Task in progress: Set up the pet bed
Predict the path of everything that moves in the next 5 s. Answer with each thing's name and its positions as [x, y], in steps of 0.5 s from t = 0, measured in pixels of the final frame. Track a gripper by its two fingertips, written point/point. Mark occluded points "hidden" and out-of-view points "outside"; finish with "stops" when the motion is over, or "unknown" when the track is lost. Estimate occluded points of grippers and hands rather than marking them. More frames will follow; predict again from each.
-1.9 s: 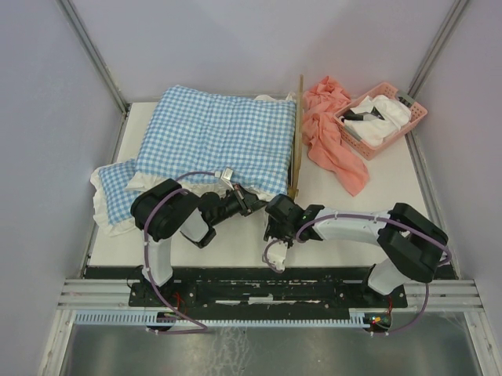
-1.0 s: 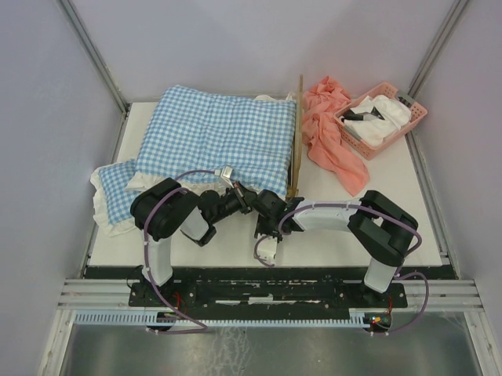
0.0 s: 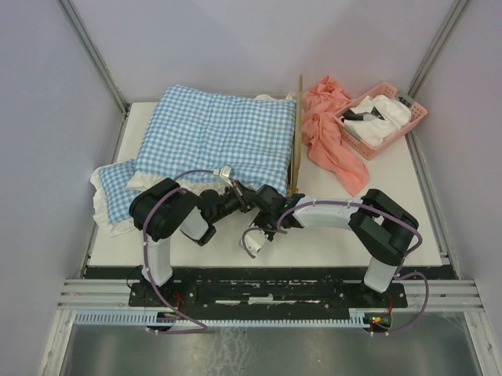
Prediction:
robot's left gripper: [271, 196]/[271, 196] [271, 199]/[271, 199] [269, 203]/[269, 203] [267, 209]/[267, 209] [267, 213]/[267, 213] [258, 218]/[263, 220] [254, 205]/[261, 216] [260, 197]/[265, 209] [267, 192]/[267, 192] stops
robot's right gripper: [264, 217]/[264, 217] [270, 216]/[270, 216] [279, 211]/[279, 211] [285, 205]/[285, 205] [283, 201]/[283, 201] [283, 201]/[283, 201] [282, 199]/[282, 199] [281, 198]/[281, 198] [280, 201]/[280, 201] [278, 201]/[278, 201] [272, 197]/[272, 197]

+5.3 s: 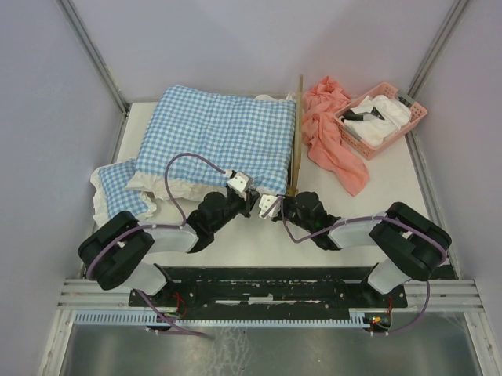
robot's left gripper: [260, 191]/[260, 191] [251, 196]/[255, 198] [253, 206]/[260, 207] [256, 198]/[263, 198] [260, 197]/[266, 196] [264, 195]/[264, 195] [265, 192]/[265, 192] stops
robot's right gripper: [271, 198]/[271, 198] [268, 201]/[268, 201] [270, 202]/[270, 202] [270, 203]/[270, 203] [269, 203]/[269, 203] [269, 207]/[269, 204] [273, 222]/[269, 213] [271, 219]/[265, 211] [272, 209]/[269, 206] [277, 214]/[273, 209] [278, 217]/[278, 208]

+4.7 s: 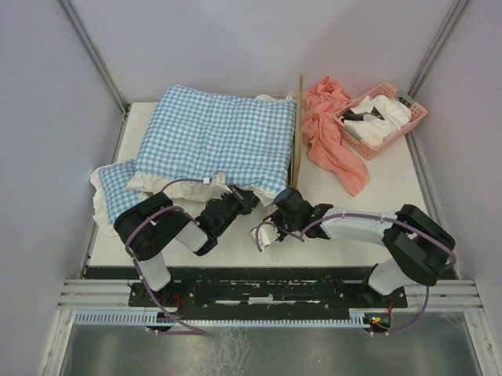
robot's left gripper: [263, 190]/[263, 190] [262, 192]/[264, 191] [258, 205]/[262, 204] [261, 215]/[265, 216] [264, 213]/[268, 215] [265, 213]/[269, 216] [267, 211]/[272, 214] [267, 209]/[273, 213] [271, 213]/[271, 213] [262, 222]/[262, 222] [265, 211]/[272, 217]
robot's right gripper: [278, 219]/[275, 214] [280, 208]/[284, 202] [295, 201]/[299, 198] [291, 204]/[296, 201] [290, 206]/[298, 202] [297, 202]/[306, 201] [298, 205]/[307, 204] [300, 207]/[308, 206] [301, 207]/[310, 205] [297, 211]/[306, 209] [298, 210]/[306, 207]

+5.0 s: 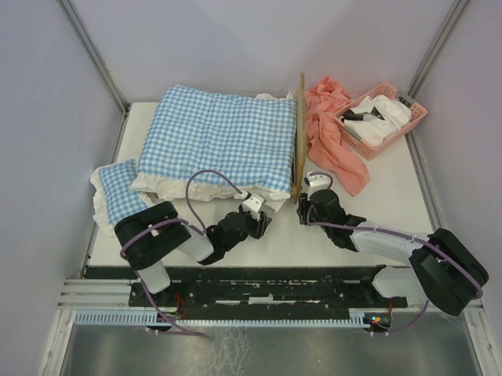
robot's left gripper: [264, 213]/[271, 218] [267, 207]/[275, 214] [268, 205]/[273, 212] [267, 210]/[267, 210] [264, 213]/[264, 213] [265, 211]/[265, 211] stops
robot's right gripper: [298, 210]/[306, 208] [298, 206]/[306, 204] [299, 204]/[308, 202] [300, 206]/[309, 203] [282, 214]/[288, 205] [277, 213]/[282, 203] [277, 217]/[277, 204] [273, 218]/[271, 205] [268, 212]/[266, 201] [267, 204]/[267, 204] [267, 204]/[267, 204]

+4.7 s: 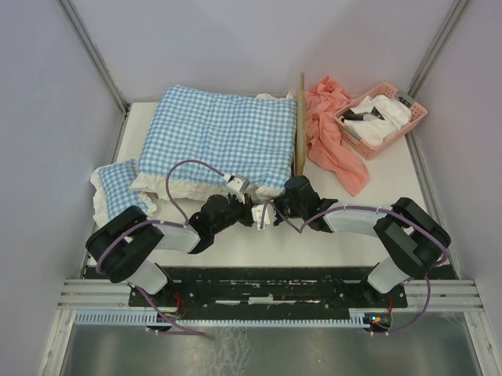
robot's left gripper: [263, 206]/[265, 207] [264, 205]/[268, 207] [265, 207]/[270, 210] [267, 208]/[269, 209] [269, 204]/[269, 204] [268, 201]/[268, 201] [267, 201]/[267, 201] [268, 197]/[268, 197] stops
robot's right gripper: [267, 204]/[267, 204] [267, 204]/[267, 204] [269, 205]/[269, 205] [267, 204]/[267, 204] [272, 205]/[270, 198] [278, 215]/[273, 210] [269, 201]/[262, 198] [271, 198]/[265, 195] [276, 214]/[268, 213] [282, 220]/[276, 217] [279, 217]/[285, 211]

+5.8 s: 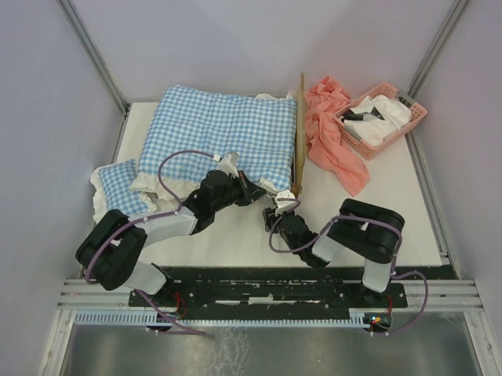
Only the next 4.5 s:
robot's right gripper: [263, 211]/[275, 206] [256, 196]/[268, 192] [263, 194]/[263, 194] [263, 205]/[264, 204] [255, 194]/[265, 191] [265, 202]/[265, 202] [259, 214]/[259, 214] [260, 211]/[265, 209] [255, 222]/[254, 212] [274, 219]/[266, 212]

